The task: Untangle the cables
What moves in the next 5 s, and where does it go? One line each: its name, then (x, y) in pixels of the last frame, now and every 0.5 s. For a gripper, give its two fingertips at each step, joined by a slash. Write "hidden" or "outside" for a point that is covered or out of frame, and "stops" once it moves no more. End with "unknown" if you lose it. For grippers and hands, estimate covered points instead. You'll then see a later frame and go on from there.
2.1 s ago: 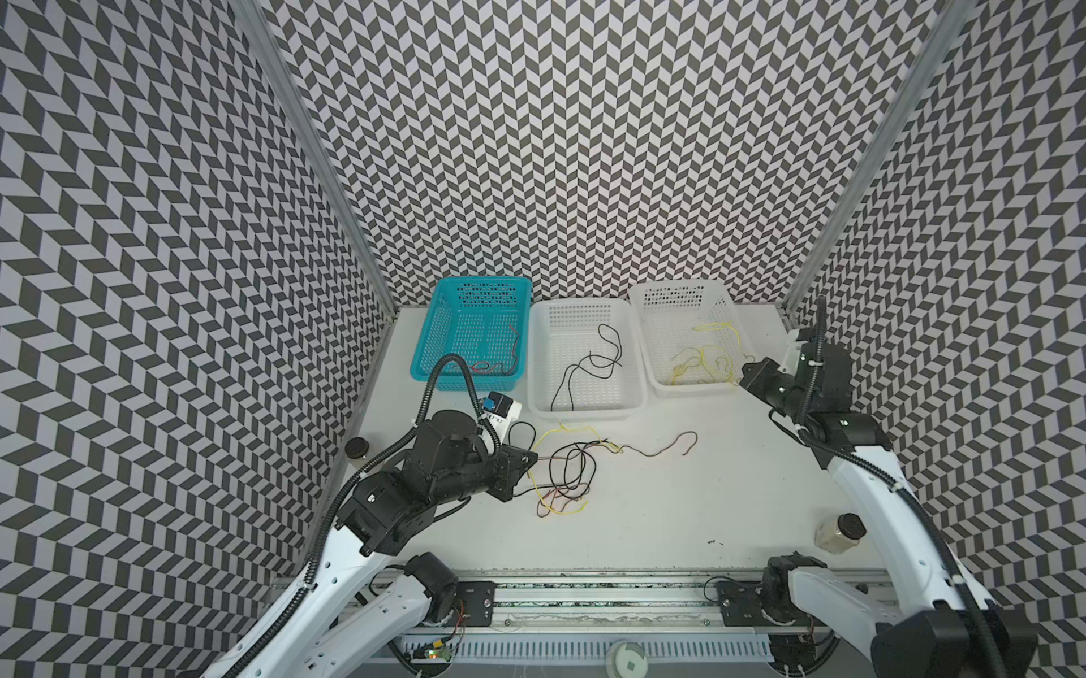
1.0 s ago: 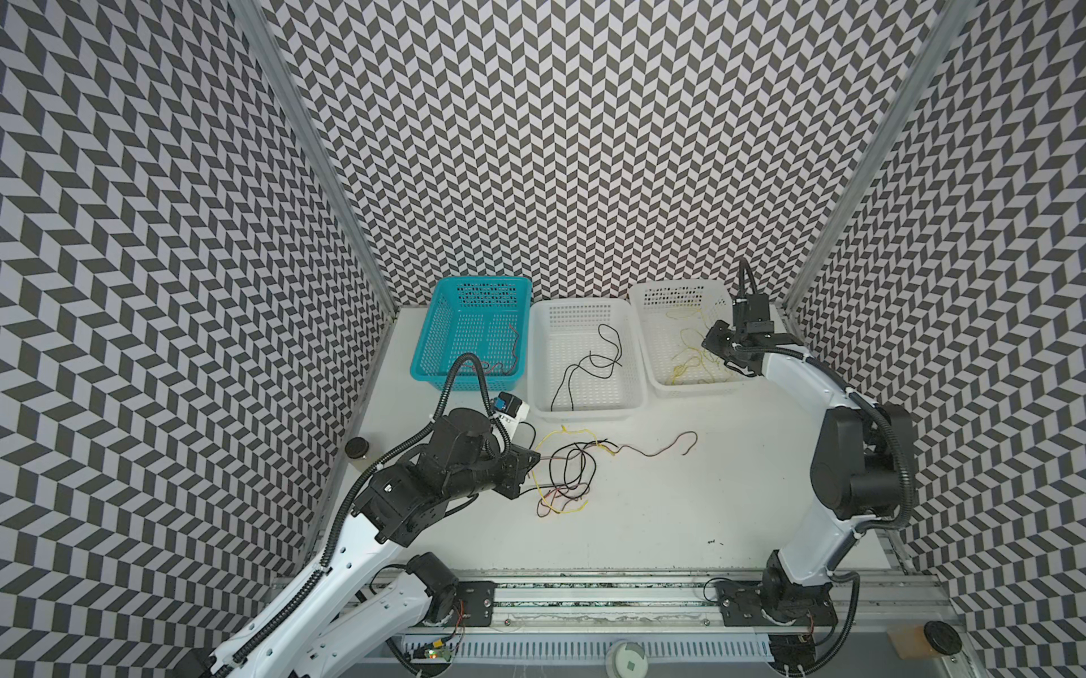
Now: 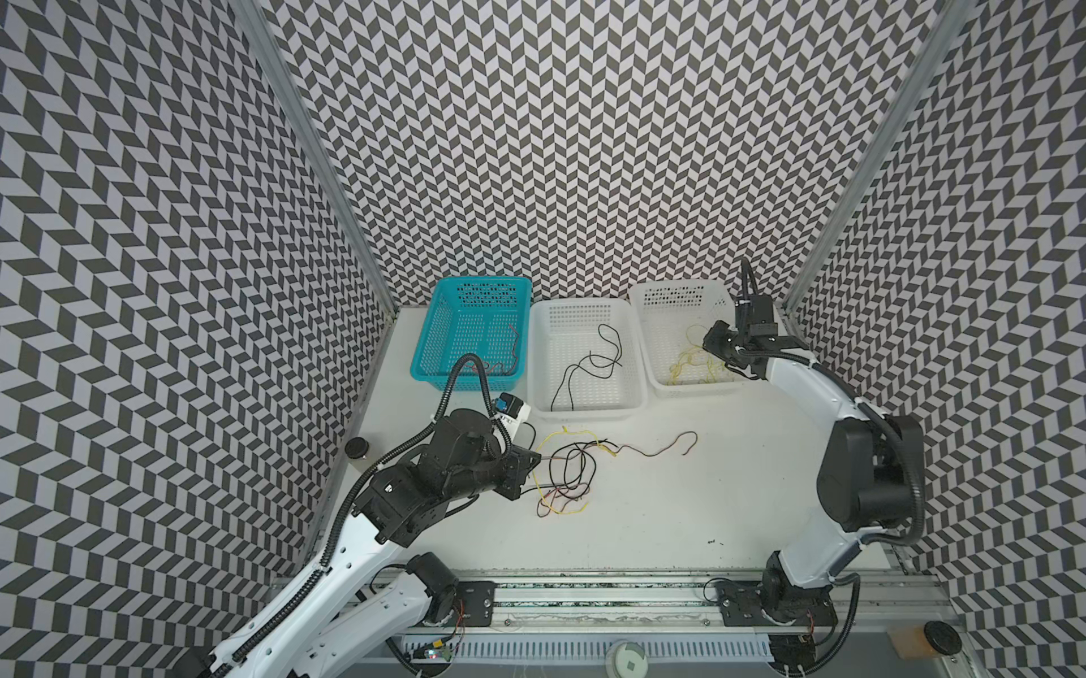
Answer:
yellow cable: (570, 463) (599, 413) (629, 363) (684, 344) stops
left gripper: (541, 456)/(540, 461) (575, 404)/(574, 409) (609, 353)/(607, 358) (664, 311)/(663, 318) (670, 321)/(668, 328) (666, 325)/(664, 333) (673, 324)/(670, 334) (668, 296)/(680, 302) (613, 340)/(632, 338) (540, 414)/(560, 406) (518, 424)/(535, 420)
right gripper: (708, 332)/(704, 347) (723, 374)/(720, 399) (738, 415)/(735, 451) (748, 436)/(745, 475) (742, 438)/(741, 479) (739, 439)/(739, 481) (735, 441)/(737, 480) (728, 441)/(731, 478) (698, 449)/(709, 482) (638, 454)/(655, 483) (591, 455)/(603, 480)

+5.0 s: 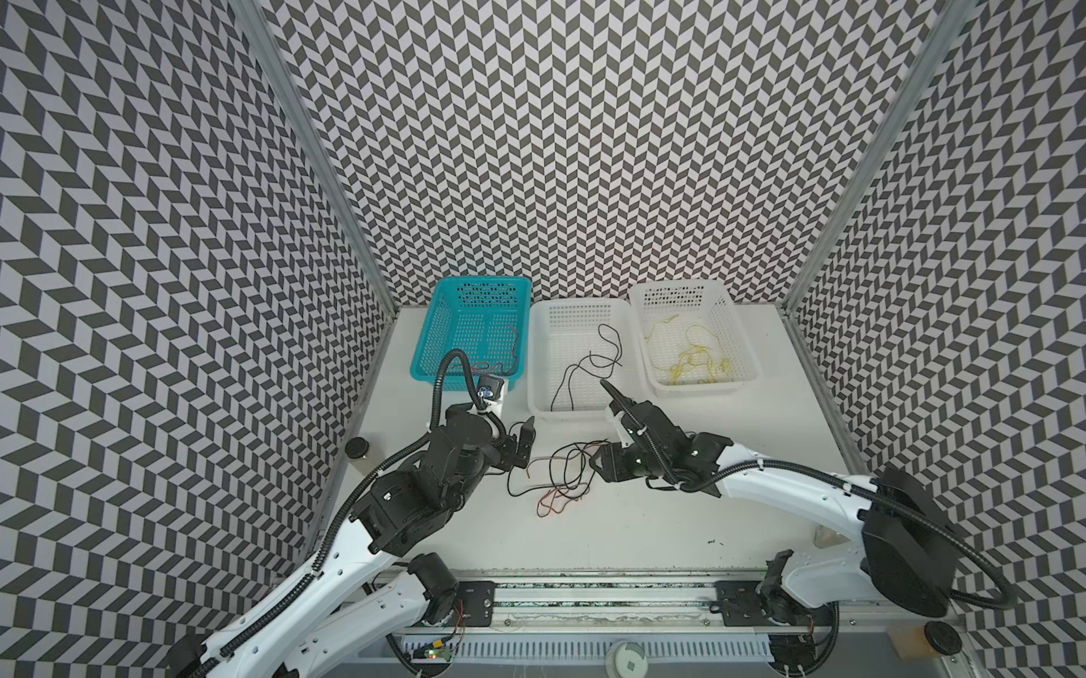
black cable: (531, 464) (531, 464) (532, 464) (538, 463) (546, 453) (556, 434) (566, 426) (567, 427) (571, 413) (572, 416) (572, 425)
left gripper: (518, 424)/(535, 420) (518, 424)/(535, 420) (518, 424)/(536, 421) (520, 427)/(537, 422) (524, 432)/(540, 423) (527, 435)/(544, 427) (539, 458)/(557, 451) (551, 463)/(569, 459) (558, 453)/(566, 457) (556, 445)/(560, 451) (552, 430)/(555, 435)
right gripper: (592, 454)/(604, 480) (579, 459)/(587, 480) (576, 463)/(580, 473) (578, 455)/(582, 463) (580, 431)/(583, 438) (590, 388)/(592, 393) (584, 374)/(586, 379) (581, 376)/(582, 381) (592, 368)/(593, 373) (598, 381)/(601, 386) (610, 405)/(616, 416)

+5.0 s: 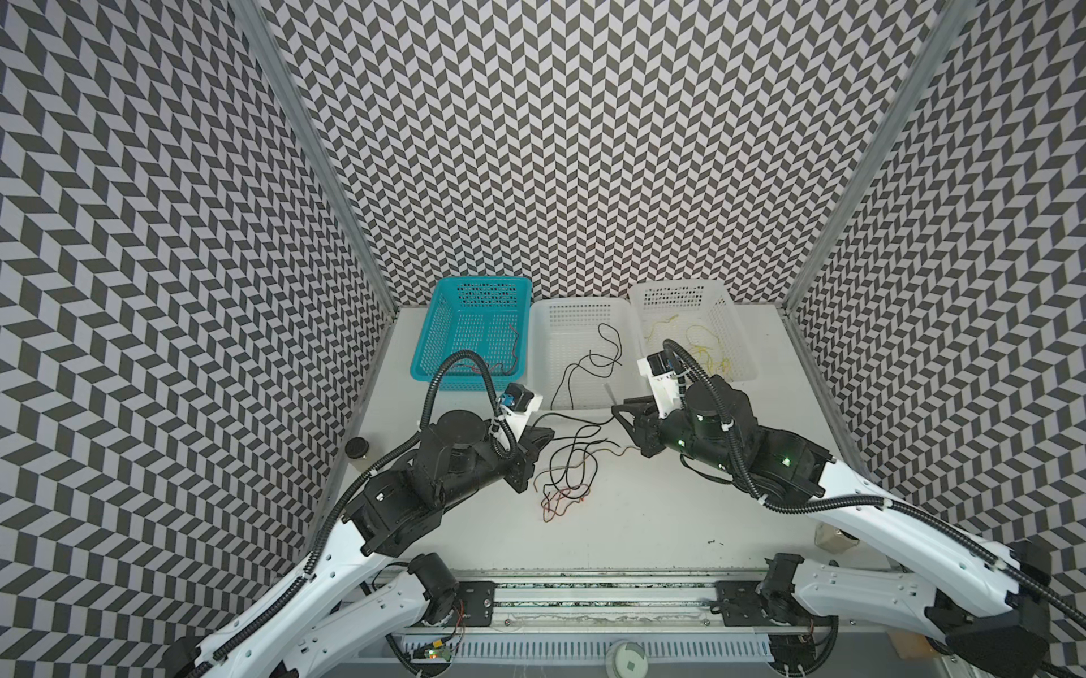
black cable: (572, 425) (578, 409) (592, 370) (589, 330) (585, 299) (581, 345) (580, 350) (584, 353) stops
left gripper: (551, 429)/(555, 434) (558, 395)/(562, 400) (579, 360)/(580, 366) (582, 304)/(582, 310) (578, 291)/(578, 297) (582, 339)/(582, 347) (576, 348)/(578, 360) (565, 362)/(570, 373) (553, 376)/(563, 386) (531, 444)/(538, 458) (524, 461)/(533, 486)
right gripper: (611, 407)/(618, 419) (630, 419)/(647, 455) (658, 423)/(671, 465) (674, 430)/(686, 474) (671, 437)/(683, 481) (663, 440)/(675, 483) (654, 446)/(667, 486) (631, 455)/(645, 490) (608, 464)/(623, 493) (568, 470)/(582, 495) (558, 466)/(570, 488)

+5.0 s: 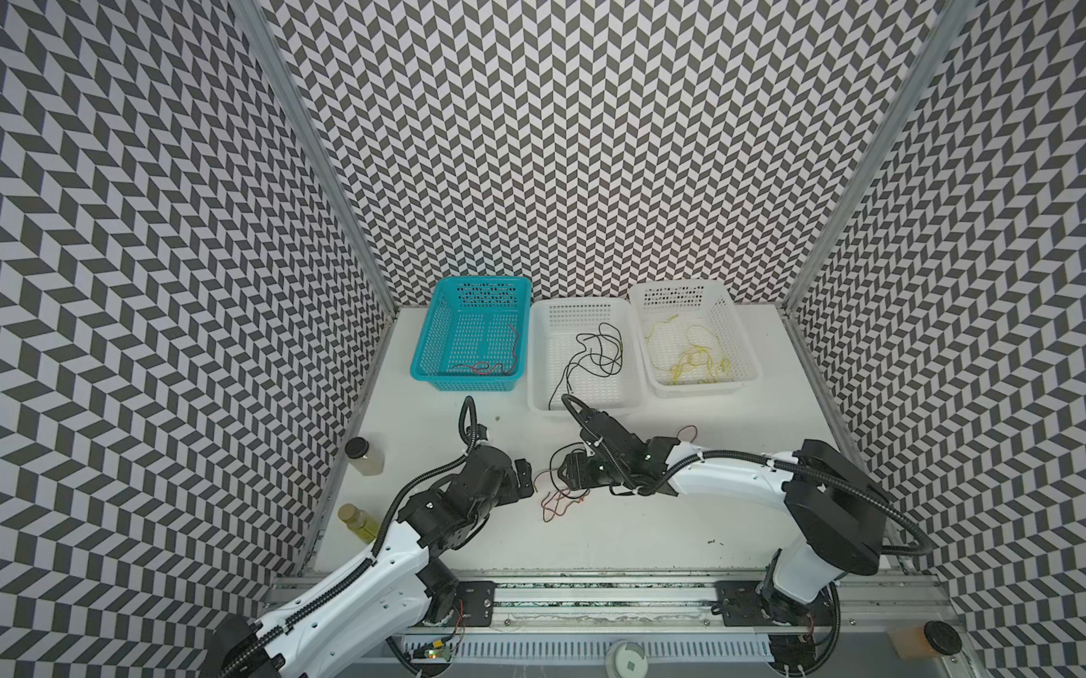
black cable: (575, 464) (575, 464) (575, 464) (574, 463) (572, 453) (579, 424) (587, 395) (591, 378) (595, 351) (591, 345) (585, 365)
red cable: (563, 495) (563, 495) (563, 495) (562, 495) (560, 492) (568, 476) (577, 459) stops
left gripper: (524, 461)/(533, 486) (528, 466)/(535, 492) (531, 464)/(538, 492) (533, 464)/(540, 491) (537, 462)/(544, 489) (542, 458)/(548, 485) (546, 454)/(551, 481) (548, 456)/(552, 483) (547, 455)/(551, 483) (550, 456)/(553, 483) (560, 456)/(562, 483)
right gripper: (558, 466)/(570, 488) (558, 464)/(568, 486) (558, 464)/(568, 485) (562, 466)/(567, 477) (566, 455)/(569, 462) (576, 426)/(579, 432) (587, 397)/(589, 402) (595, 357)/(597, 362) (593, 328)/(595, 333) (583, 318)/(584, 323) (578, 341)/(579, 348)

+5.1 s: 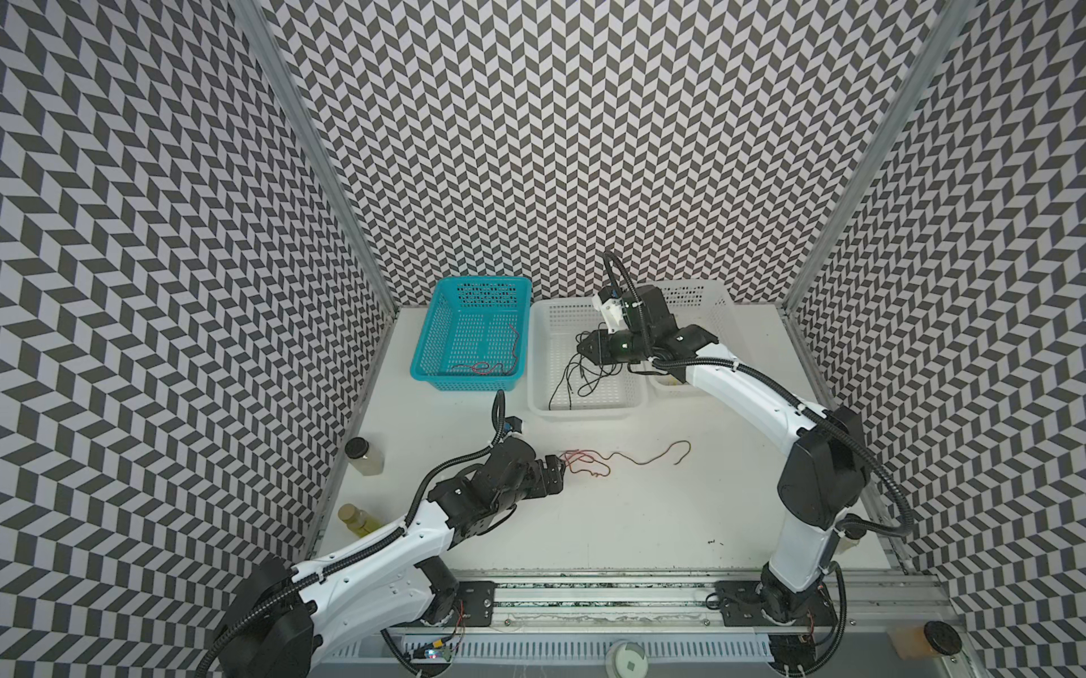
black cable: (584, 368) (570, 388) stops
left gripper: (562, 456)/(563, 483) (577, 454)/(577, 476) (575, 453)/(575, 473) (573, 452)/(572, 472) (572, 452)/(570, 471) (573, 458)/(570, 476) (574, 459)/(570, 477) (574, 458)/(570, 476) (576, 458)/(573, 474) (579, 457)/(576, 467) (573, 449)/(572, 457)
right gripper: (577, 344)/(579, 351) (599, 366)/(611, 386) (623, 386)/(649, 417) (631, 391)/(657, 425) (630, 390)/(656, 426) (630, 393)/(655, 427) (628, 397)/(654, 430) (626, 401)/(652, 433) (623, 404)/(650, 438) (620, 408)/(648, 442) (608, 422)/(636, 452)

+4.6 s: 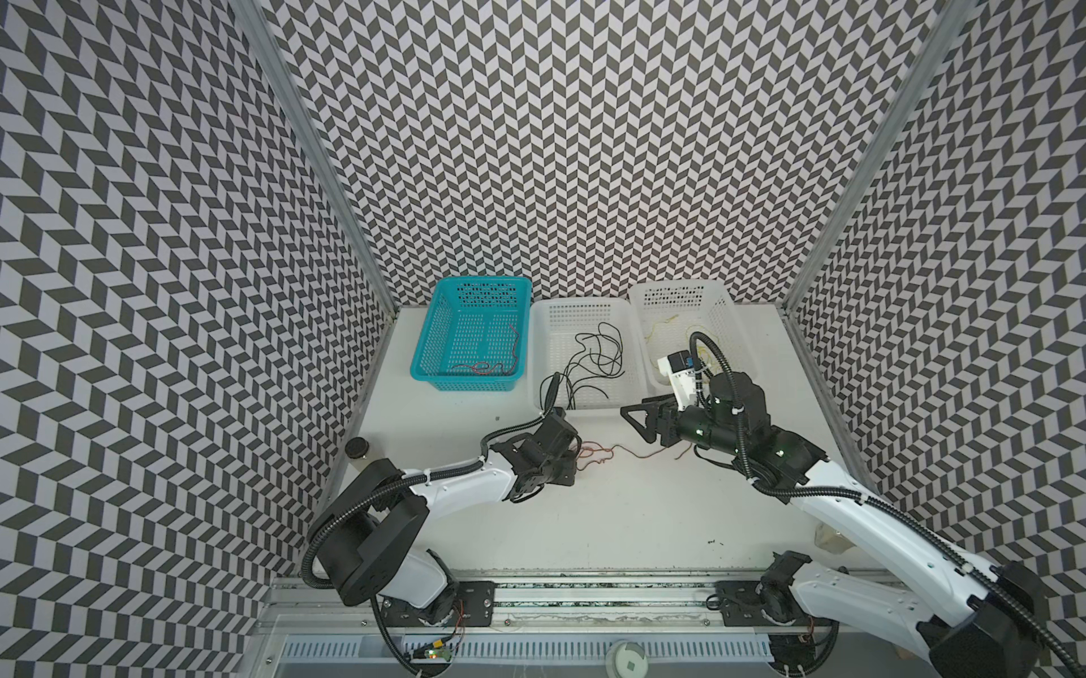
red cable: (585, 454) (585, 441) (584, 428) (546, 394) (509, 368) (492, 362) (475, 356) (479, 360) (487, 363) (487, 364) hidden
left gripper: (579, 456)/(577, 464) (572, 448)/(571, 455) (565, 440)/(565, 446) (532, 408)/(534, 415) (499, 379)/(501, 386) (482, 365)/(484, 372) (466, 352)/(466, 359) (469, 348)/(471, 358) (472, 339)/(479, 356) (474, 317)/(486, 335) (497, 335)/(513, 339)
right gripper: (619, 408)/(648, 442) (605, 425)/(633, 455) (591, 441)/(619, 467) (583, 441)/(609, 467) (584, 439)/(607, 463) (589, 438)/(606, 459) (594, 437)/(604, 456) (593, 438)/(604, 457) (597, 439)/(605, 458) (606, 441)/(611, 458) (608, 442)/(613, 458)

